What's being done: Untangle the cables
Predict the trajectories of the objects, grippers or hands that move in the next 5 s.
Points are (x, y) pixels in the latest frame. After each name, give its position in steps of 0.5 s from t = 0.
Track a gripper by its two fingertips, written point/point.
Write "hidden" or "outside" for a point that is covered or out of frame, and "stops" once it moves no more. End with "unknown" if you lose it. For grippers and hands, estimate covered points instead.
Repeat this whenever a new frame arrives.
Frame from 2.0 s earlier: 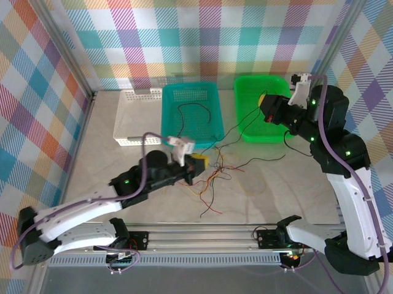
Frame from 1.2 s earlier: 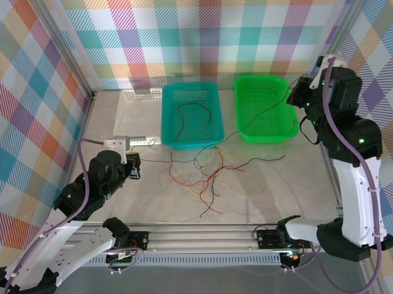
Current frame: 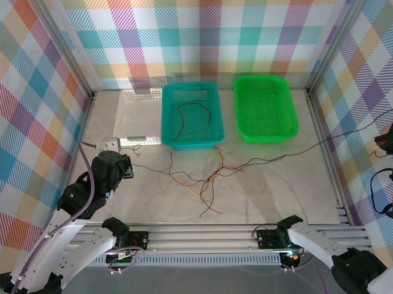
long thin black cable: (301, 153) (280, 149) (242, 156) (225, 169) (217, 172) (212, 174) stops
robot's left gripper: (123, 156)/(123, 156) (124, 156)/(124, 156) (144, 150)/(144, 150) (148, 151)/(148, 151) stops
robot's right gripper: outside outside (250, 136)/(251, 136) (221, 166)/(222, 166) (211, 165)/(215, 164) (209, 165)/(215, 164) (207, 163)/(214, 162) (211, 164)/(216, 163) (212, 168)/(218, 168) (209, 167)/(213, 167) (206, 165)/(211, 165)

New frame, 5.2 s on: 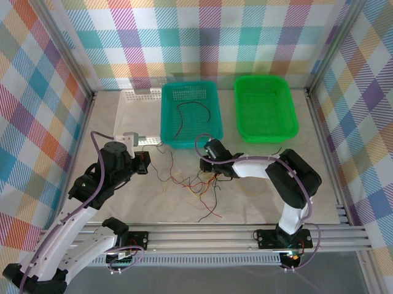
long thin black cable: (211, 173) (211, 164) (227, 143) (243, 123) (253, 114) (254, 123) stops
long thin black cable: (173, 168) (173, 168) (173, 168) (173, 168) (173, 168) (174, 168) (177, 164) (183, 156) (191, 153) (210, 145) (238, 108)
robot's left gripper: (148, 153)/(148, 153) (147, 153)/(147, 153) (145, 153)/(145, 153) (146, 154)/(146, 154) (148, 154)/(148, 154) (150, 154)/(150, 154) (157, 150)/(157, 150) (176, 140)/(176, 140) (180, 137)/(180, 137) (168, 140)/(177, 138) (161, 152)/(172, 152)
robot's right gripper: (203, 163)/(207, 163) (213, 155)/(213, 155) (257, 114)/(257, 114) (264, 85)/(265, 85) (261, 97)/(262, 97) (254, 105)/(264, 107) (224, 125)/(237, 125) (186, 171)/(193, 160) (182, 159)/(183, 159) (210, 123)/(210, 123) (245, 65)/(246, 65)

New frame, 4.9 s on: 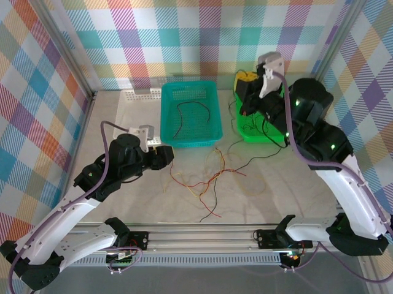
long thin black cable: (235, 110) (253, 97) (259, 104) (257, 116) (255, 120) stops
yellow cable: (198, 179) (198, 179) (198, 179) (198, 179) (198, 179) (198, 179) (198, 179) (198, 179) (198, 179) (198, 175) (196, 167)
robot's left gripper: (162, 150)/(172, 150) (158, 162)/(169, 162) (153, 174)/(164, 174) (153, 176)/(164, 175) (153, 178)/(164, 177) (155, 183)/(166, 182) (166, 187)/(177, 186) (178, 186)/(189, 186) (182, 189)/(191, 189) (189, 185)/(189, 185) (188, 164)/(188, 164)
robot's right gripper: (238, 75)/(239, 75) (266, 49)/(267, 49) (277, 53)/(277, 53) (265, 90)/(266, 90) (258, 97)/(266, 98) (245, 116)/(258, 119) (229, 166)/(242, 165) (230, 174)/(243, 174) (231, 177)/(244, 176) (225, 182)/(237, 181) (214, 190)/(225, 188)

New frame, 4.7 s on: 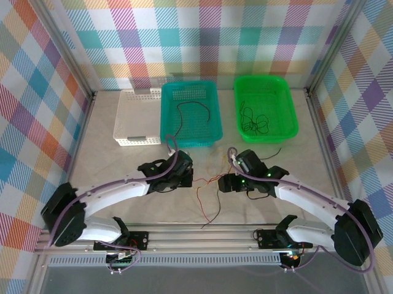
shorter black cable: (233, 181) (234, 184) (235, 185) (234, 185) (232, 173) (215, 166) (205, 168) (205, 173) stops
red cable: (206, 175) (203, 171) (201, 169) (200, 174) (197, 183) (195, 191) (194, 194) stops
red cable: (212, 184) (209, 176) (208, 171) (208, 172) (209, 167) (207, 160) (207, 161) (206, 172) (203, 179) (200, 184) (199, 183)
yellow cable: (198, 172) (195, 163) (193, 157) (190, 157) (184, 152) (177, 142) (177, 139) (180, 141) (183, 143) stops
robot's left gripper: (189, 178)/(189, 178) (186, 165)/(186, 165) (187, 162)/(187, 162) (186, 161)/(186, 161) (182, 159)/(182, 159) (165, 138)/(165, 138) (169, 138)/(169, 138) (171, 141)/(171, 141) (176, 143)/(176, 143) (179, 145)/(179, 145) (175, 140)/(175, 140)
robot's right gripper: (220, 185)/(231, 183) (211, 190)/(221, 188) (198, 184)/(208, 179) (195, 175)/(206, 172) (201, 175)/(206, 174) (213, 175)/(219, 175) (208, 168)/(220, 165) (218, 163)/(229, 159) (209, 162)/(223, 157) (204, 167)/(217, 160) (202, 178)/(212, 170)

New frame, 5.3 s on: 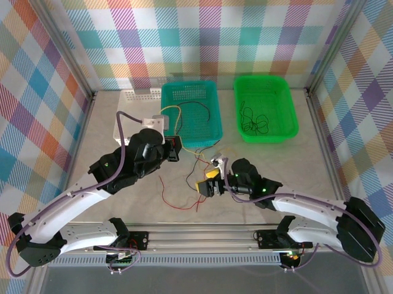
red cable: (202, 179) (201, 176) (203, 170) (213, 171) (217, 172) (223, 172) (233, 173) (240, 170) (242, 166) stops
yellow cable: (185, 140) (178, 137) (167, 136) (169, 141) (171, 141) (160, 131) (125, 105) (112, 90) (128, 100) (138, 110) (141, 115)
robot's left gripper: (179, 138)/(179, 138) (174, 137)/(174, 137) (151, 136)/(151, 136) (162, 138)/(162, 138) (163, 139)/(163, 139) (154, 136)/(154, 136) (114, 111)/(114, 111) (110, 97)/(110, 97) (122, 101)/(122, 101) (135, 115)/(135, 115) (140, 127)/(140, 127)
robot's right gripper: (197, 183)/(207, 175) (203, 172)/(207, 170) (209, 173)/(215, 171) (192, 180)/(202, 172) (196, 171)/(204, 167) (206, 168)/(207, 168) (226, 172)/(227, 172) (230, 168)/(231, 168) (235, 165)/(236, 165) (238, 165)/(239, 164) (238, 167)/(238, 167)

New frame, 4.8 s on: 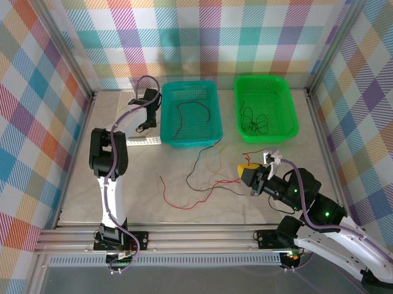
red cable: (244, 165) (243, 167) (241, 165) (221, 150) (190, 120) (185, 121) (191, 119) stops
yellow cable: (139, 112) (142, 119) (146, 121) stops
robot's left gripper: (139, 125)/(139, 125) (143, 129)/(146, 129) (141, 124)/(155, 121) (129, 107)/(150, 99) (117, 137)/(138, 127) (120, 153)/(140, 143) (120, 153)/(141, 144) (126, 155)/(147, 147) (143, 161)/(165, 159) (138, 164)/(162, 163) (137, 163)/(160, 162)
robot's right gripper: (238, 167)/(238, 166) (236, 167)/(237, 167) (234, 167)/(235, 166) (218, 153)/(219, 152) (188, 106)/(189, 107) (182, 117)/(182, 118) (183, 118)/(190, 121) (193, 96)/(206, 97) (214, 166)/(228, 163) (207, 189)/(219, 187) (206, 192)/(214, 190)

